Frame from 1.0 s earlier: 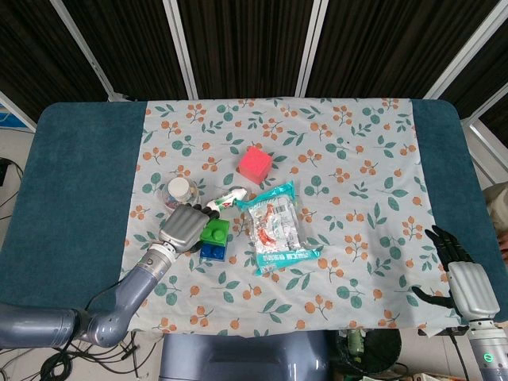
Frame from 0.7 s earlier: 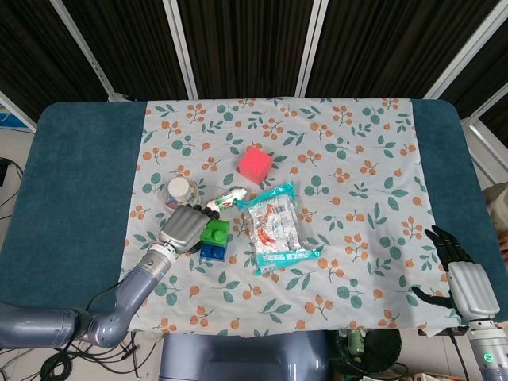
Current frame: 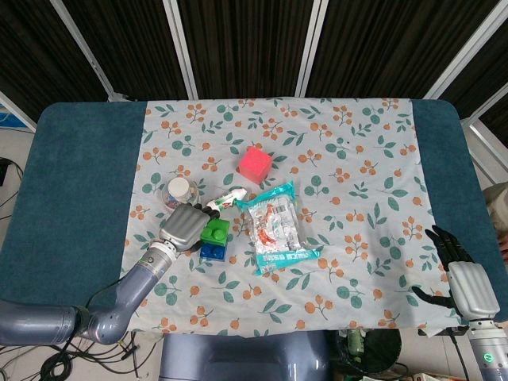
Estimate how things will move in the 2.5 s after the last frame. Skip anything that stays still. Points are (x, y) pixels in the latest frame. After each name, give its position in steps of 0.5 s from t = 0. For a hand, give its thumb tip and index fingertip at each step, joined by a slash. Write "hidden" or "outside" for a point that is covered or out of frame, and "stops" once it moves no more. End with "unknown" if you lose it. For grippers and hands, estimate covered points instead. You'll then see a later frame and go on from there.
left robot hand: (201, 243)/(216, 217) (201, 244)/(217, 218) (201, 246)/(217, 220) (201, 246)/(217, 220) (200, 249)/(219, 218) (198, 255)/(225, 210)

